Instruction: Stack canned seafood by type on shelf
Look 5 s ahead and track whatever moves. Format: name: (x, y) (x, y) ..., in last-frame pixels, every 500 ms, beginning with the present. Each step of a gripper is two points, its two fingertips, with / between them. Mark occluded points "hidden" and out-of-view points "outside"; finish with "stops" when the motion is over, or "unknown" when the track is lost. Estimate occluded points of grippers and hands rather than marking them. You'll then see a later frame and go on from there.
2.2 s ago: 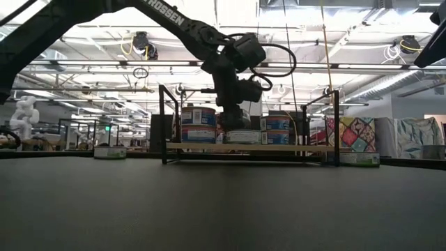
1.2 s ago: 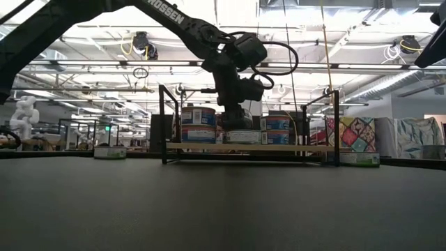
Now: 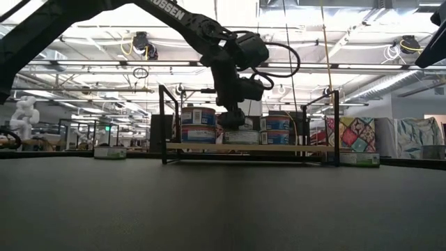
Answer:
left gripper: (236, 129)/(234, 126) (237, 124)/(235, 123) (236, 125)/(234, 123) (217, 99)/(219, 97) (195, 67)/(199, 64) (168, 50)/(175, 46) (127, 93)/(130, 90) (118, 136)/(120, 134) (119, 149)/(122, 147) (115, 153)/(117, 150) (115, 152)/(116, 150)
right gripper: (422, 68)/(415, 63) (422, 68)/(416, 63) (427, 69)/(420, 65) (427, 69)/(420, 65) (426, 69)/(419, 65) (423, 68)/(416, 64) (408, 67)/(402, 61) (404, 65)/(398, 60) (403, 65)/(397, 60) stops

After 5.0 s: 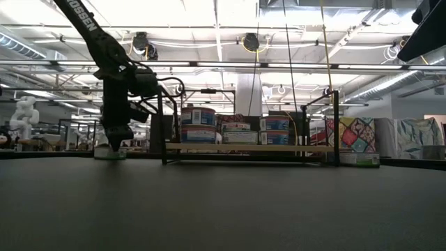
green and white can: (110, 153) (111, 140) (111, 127) (141, 111) (179, 94) (216, 77) (229, 102) (240, 122) stops
left gripper: (115, 152)/(116, 150) (114, 136)/(116, 135) (113, 120)/(115, 119) (141, 102)/(143, 102) (176, 84)/(178, 83) (210, 65)/(213, 64) (226, 95)/(228, 94) (239, 119)/(241, 117) (240, 118)/(242, 116) (238, 104)/(240, 102) (201, 79)/(204, 73)
right gripper: (404, 62)/(397, 56) (407, 64)/(401, 59) (411, 66)/(404, 61) (409, 67)/(403, 62) (407, 68)/(401, 63) (405, 68)/(399, 63) (404, 68)/(397, 63) (403, 68)/(396, 62) (401, 67)/(393, 61) (400, 71)/(392, 65) (394, 90)/(388, 86)

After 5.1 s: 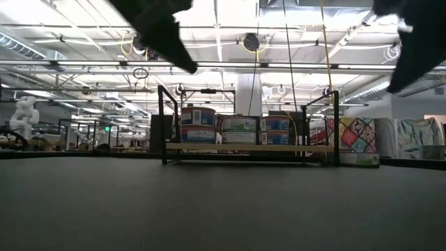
left gripper: (193, 74)/(197, 68) (201, 48)/(203, 36) (209, 33)/(207, 18) (286, 40)/(286, 28) (394, 74)/(397, 61) (445, 114)/(445, 96) (445, 119)/(445, 98) (445, 116)/(445, 96) (445, 135)/(445, 116) (445, 143)/(445, 129) (445, 140)/(445, 131)
right gripper: (393, 93)/(387, 90) (415, 93)/(409, 91) outside outside outside outside outside outside outside outside outside

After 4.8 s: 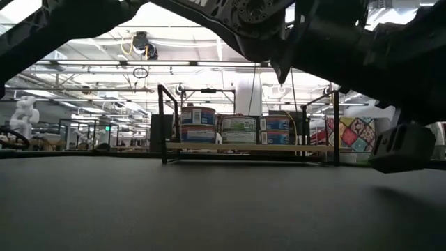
white can with red logo: hidden hidden (417, 101) (322, 77) (283, 91) (245, 105) (237, 110) (236, 117) stops
left gripper: (445, 143)/(445, 132) (445, 137)/(445, 129) (418, 94)/(421, 90) (315, 73)/(317, 71) (279, 86)/(281, 84) (243, 99)/(244, 97) (236, 106)/(237, 103) (235, 113)/(237, 110) (235, 111)/(237, 109) (232, 90)/(235, 87) (205, 64)/(207, 62)

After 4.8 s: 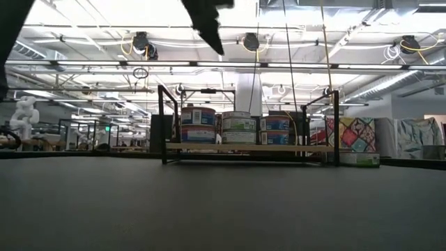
left gripper: (222, 56)/(224, 54) (180, 77)/(183, 73) (174, 60)/(173, 52) (185, 48)/(182, 36) (200, 69)/(198, 61) (204, 97)/(205, 91) (205, 102)/(207, 94) (211, 96)/(209, 87) (215, 93)/(209, 84) stops
right gripper: outside outside (362, 107)/(358, 105) (308, 94)/(304, 92) (277, 79)/(275, 77) (358, 102)/(354, 100) (400, 127)/(395, 125) (391, 128)/(387, 126) (389, 130)/(384, 128) (394, 130)/(389, 128) (409, 118)/(402, 115)

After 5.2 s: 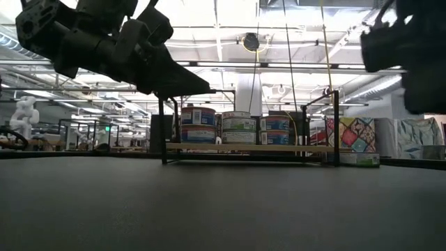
blue Wild Planet can: hidden hidden hidden hidden hidden (436, 162) (407, 162) (407, 162) (407, 162) (407, 162) (381, 161)
left gripper: (215, 93)/(209, 84) (236, 13)/(233, 1) (345, 0)/(334, 0) (445, 35)/(445, 14) (445, 87)/(445, 66) (422, 125)/(420, 100) (383, 154)/(388, 129) (371, 159)/(377, 135) (370, 158)/(376, 135) (375, 151)/(380, 137) (374, 146)/(378, 140)
right gripper: (415, 114)/(407, 110) outside outside outside outside (445, 143)/(445, 139) (428, 142)/(421, 139) (415, 124)/(406, 121) (413, 84)/(405, 80) (392, 69)/(386, 64) (394, 68)/(388, 63)

